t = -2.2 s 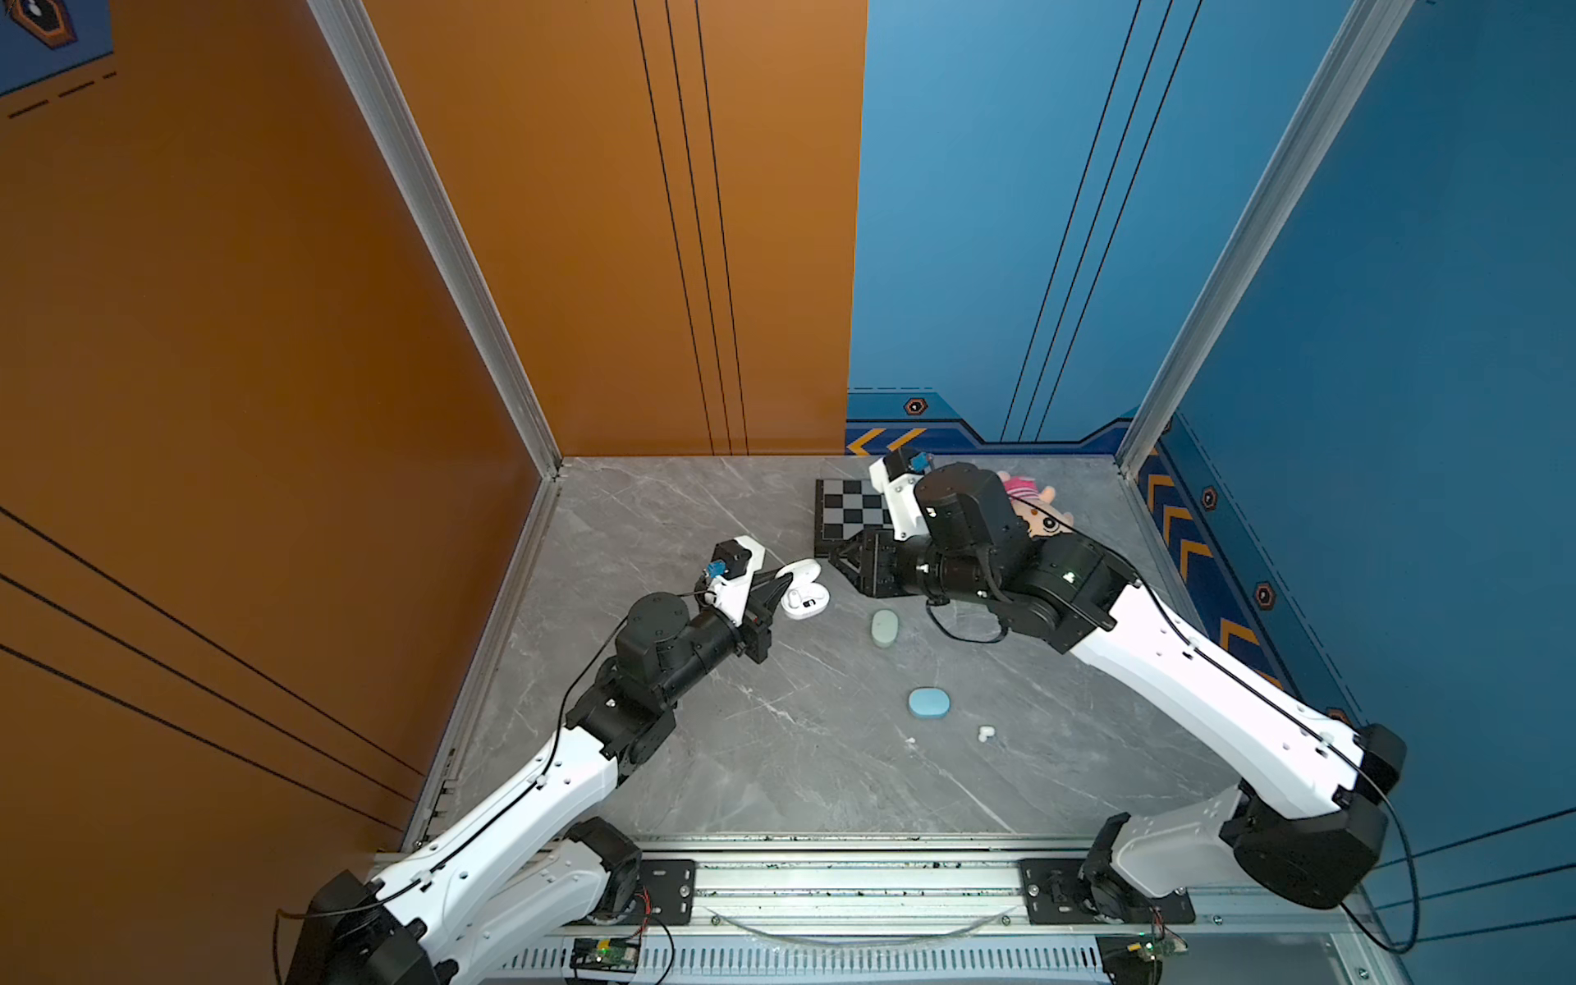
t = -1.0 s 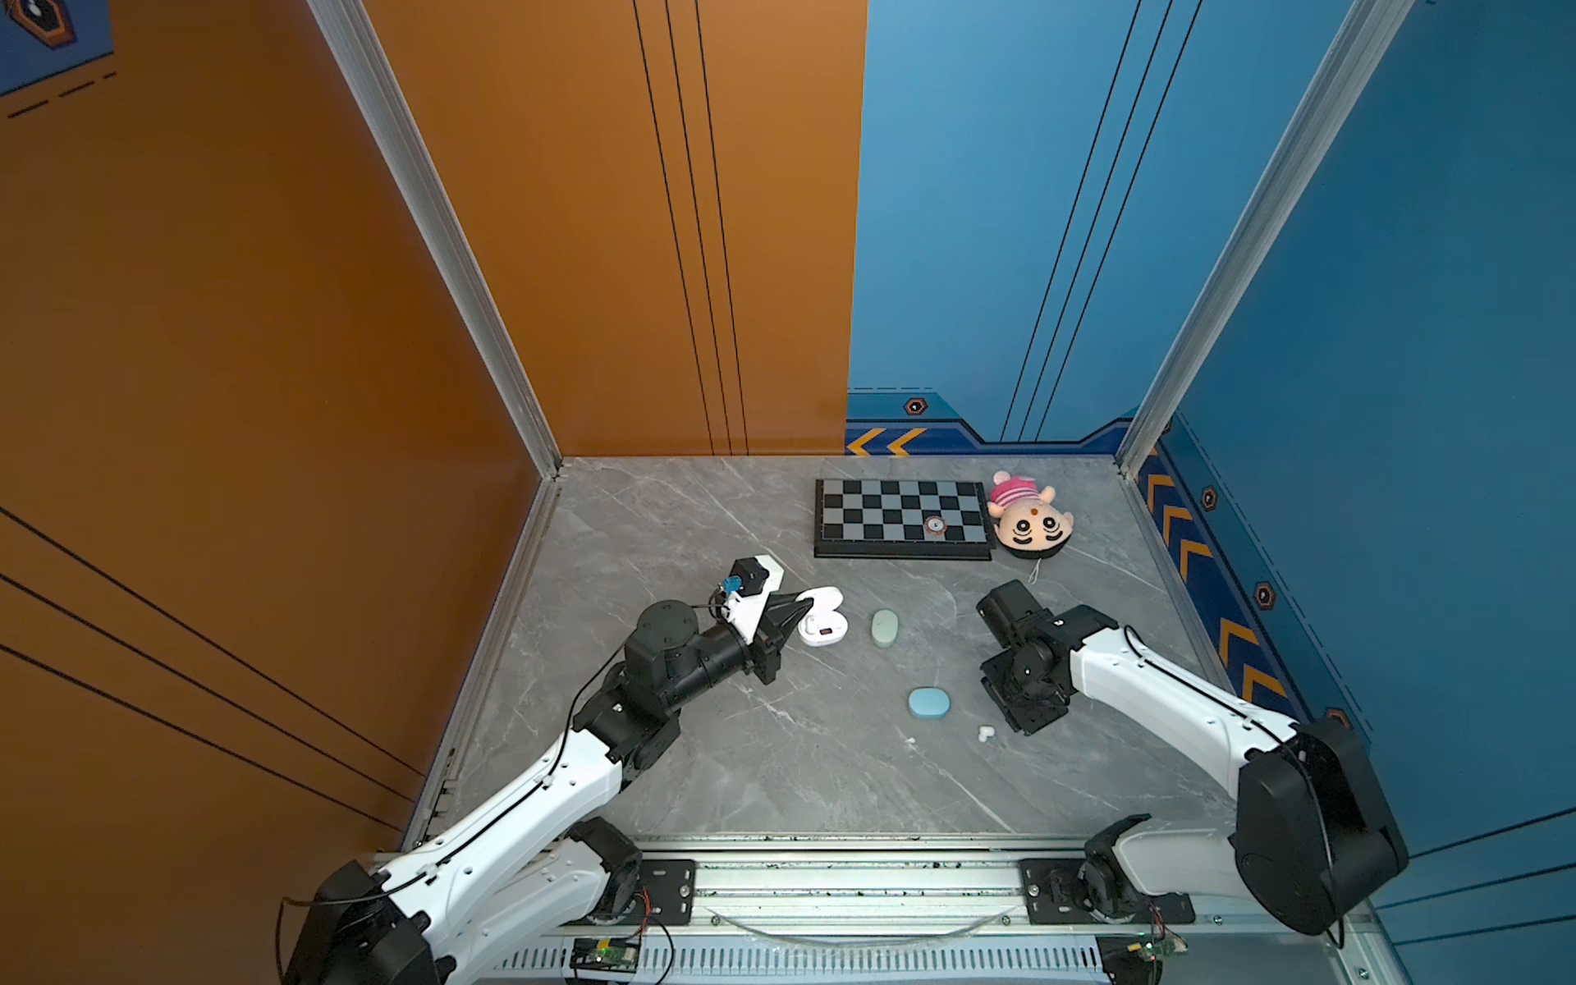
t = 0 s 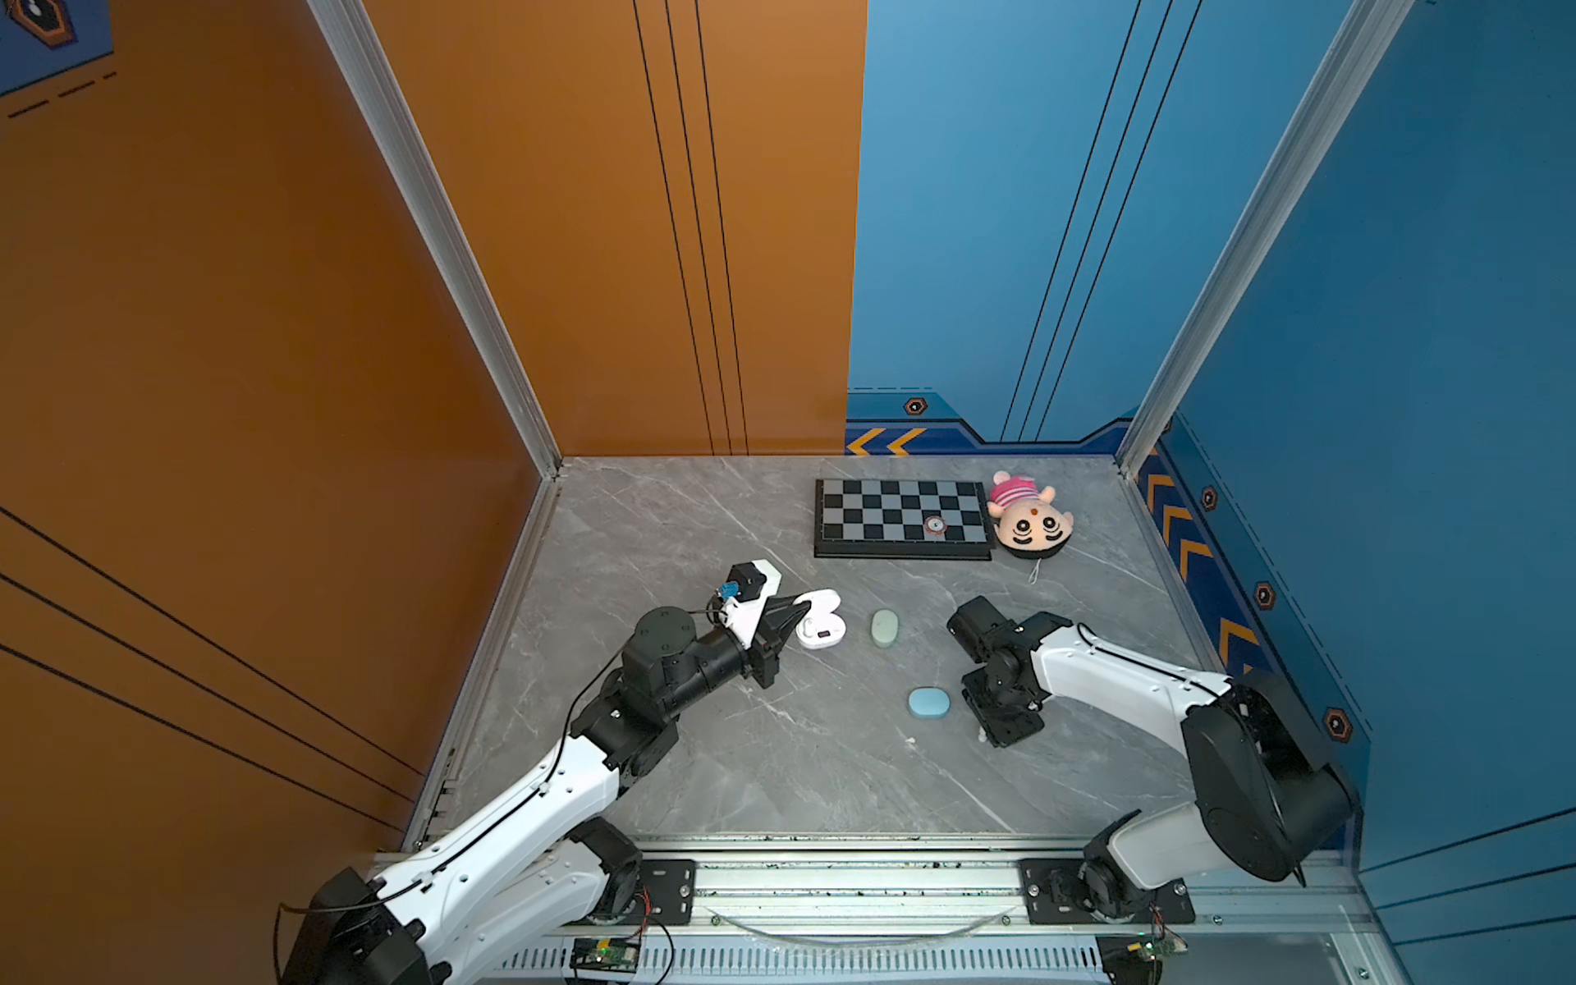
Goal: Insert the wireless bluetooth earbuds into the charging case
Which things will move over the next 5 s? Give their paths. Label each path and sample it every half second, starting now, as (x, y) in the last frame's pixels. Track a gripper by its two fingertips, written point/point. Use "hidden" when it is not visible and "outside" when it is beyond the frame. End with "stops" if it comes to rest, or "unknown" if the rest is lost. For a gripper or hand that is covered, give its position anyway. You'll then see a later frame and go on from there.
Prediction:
white charging case: (818, 618) (818, 618) (818, 618) (823, 619) (842, 612) (859, 599) (868, 594) stops
small white earbud: (985, 731) (985, 731) (984, 730) (982, 729) hidden (909, 594) (892, 587) (883, 588) (878, 592) hidden hidden
robot's left gripper: (805, 601)/(809, 605) (803, 601)/(807, 605) (803, 600)/(807, 604) (806, 603)/(809, 607) (830, 595)/(834, 599) (849, 579)/(851, 583) (855, 574)/(858, 577) stops
robot's right gripper: (981, 716)/(996, 739) (984, 724)/(994, 740) (985, 727)/(991, 735) (975, 691)/(981, 696) (947, 613)/(953, 617) (900, 580)/(903, 583) (891, 574)/(893, 575) (881, 582)/(883, 582) (878, 587)/(880, 587) (877, 588)/(881, 588) (881, 571)/(892, 573)

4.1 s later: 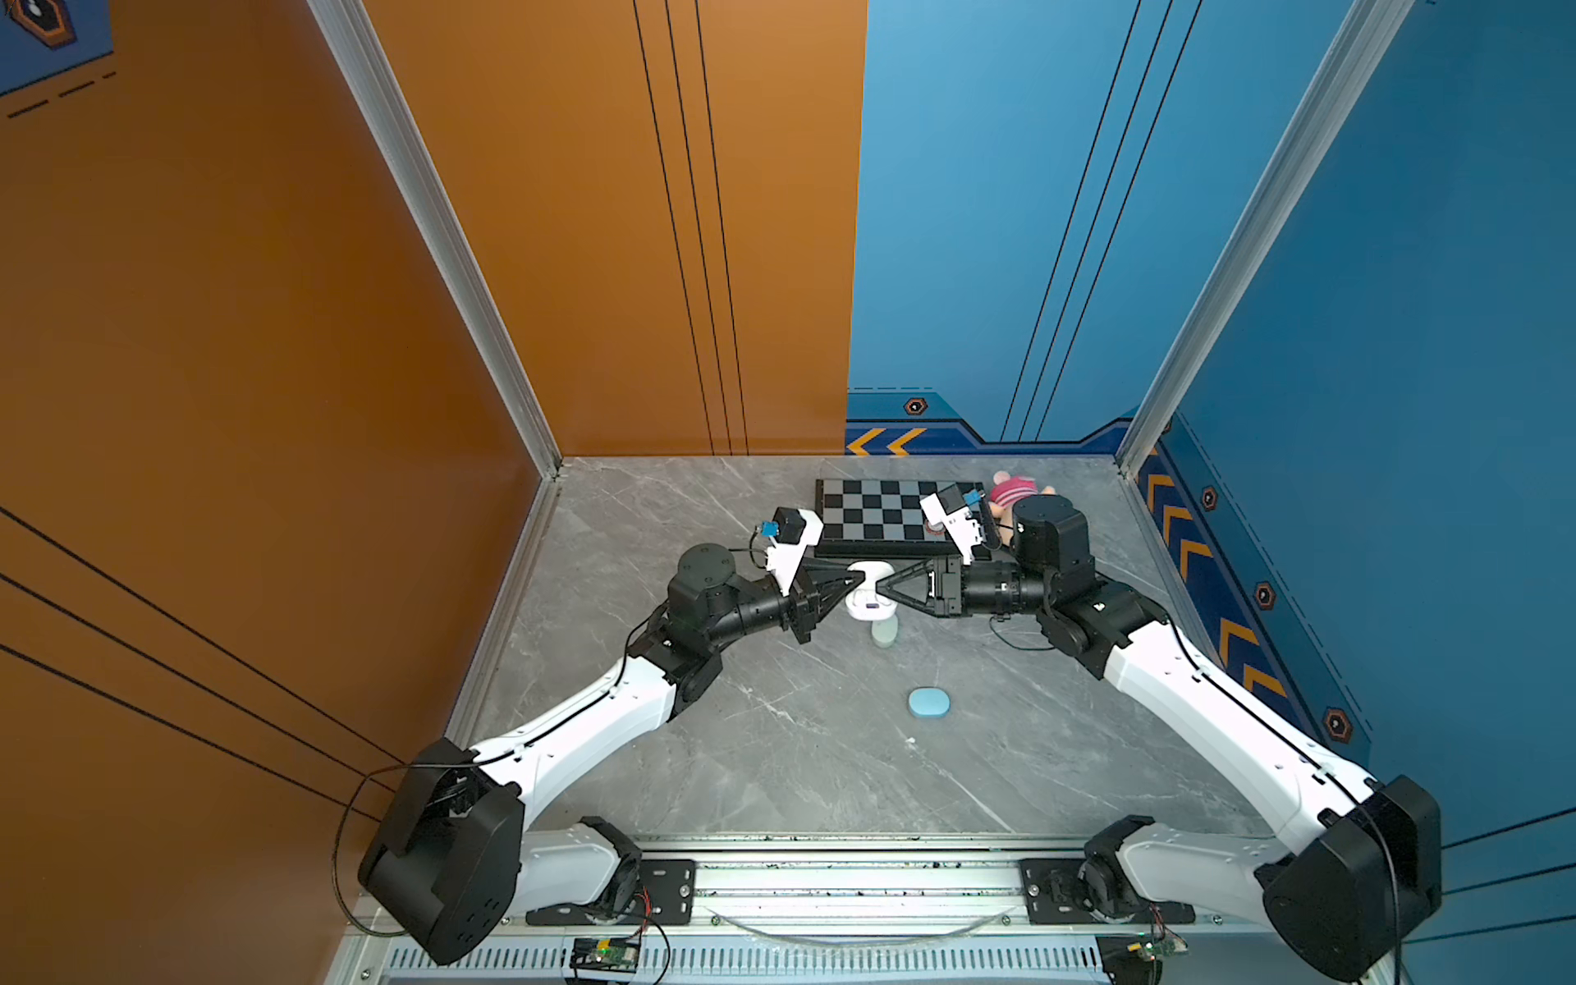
white charging case: (872, 591) (873, 590) (873, 589) (870, 598) (850, 646) (843, 669) (844, 676) stops
robot's left gripper: (860, 571)/(862, 575) (860, 571)/(862, 575) (860, 567)/(862, 571) (858, 575)/(861, 579) (846, 616)/(849, 620) (827, 668)/(830, 672) (833, 663)/(837, 666) (816, 653)/(845, 676) (768, 600)/(824, 636) (704, 629)/(765, 662) (697, 639)/(758, 666)
robot's right gripper: (878, 588)/(880, 588) (877, 587)/(882, 587) (884, 563)/(896, 564) (939, 529)/(956, 537) (987, 599)/(1006, 618) (939, 636)/(958, 655) (935, 636)/(954, 657) (931, 626)/(956, 648) (859, 617)/(904, 628) (827, 638)/(869, 640) (846, 670)/(888, 667)

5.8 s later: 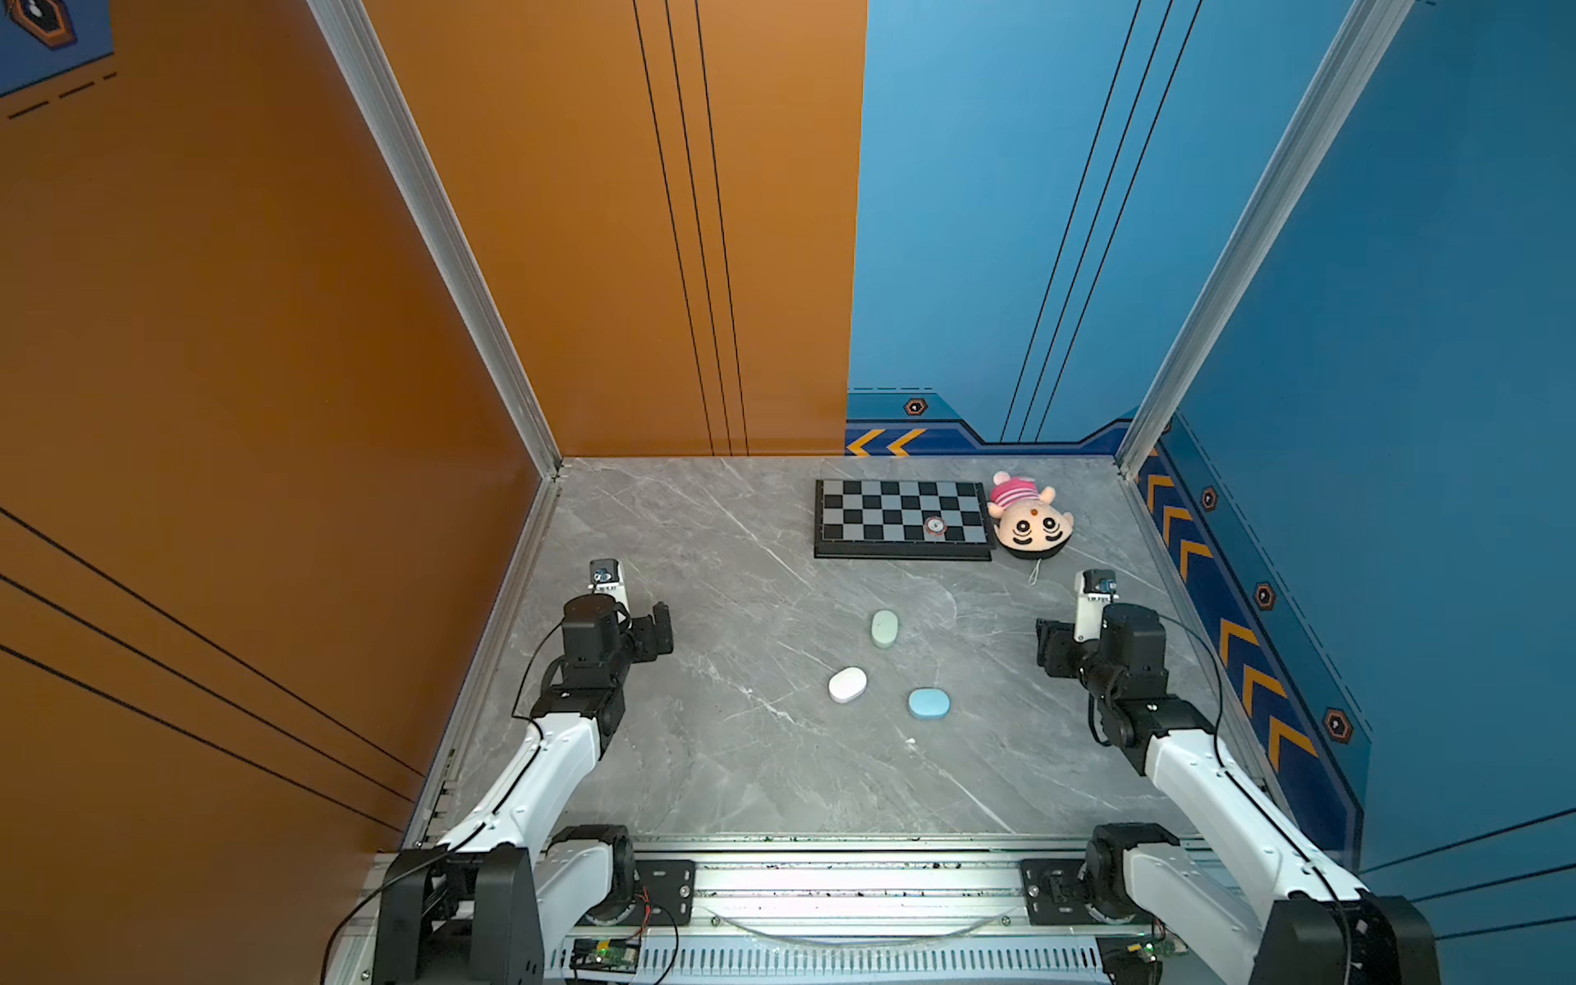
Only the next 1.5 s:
robot's left gripper: (597, 612)/(660, 606) (619, 596)/(676, 596) stops
robot's right gripper: (1037, 622)/(1077, 624) (1023, 602)/(1063, 604) (1018, 591)/(1076, 595) (1018, 590)/(1077, 594)

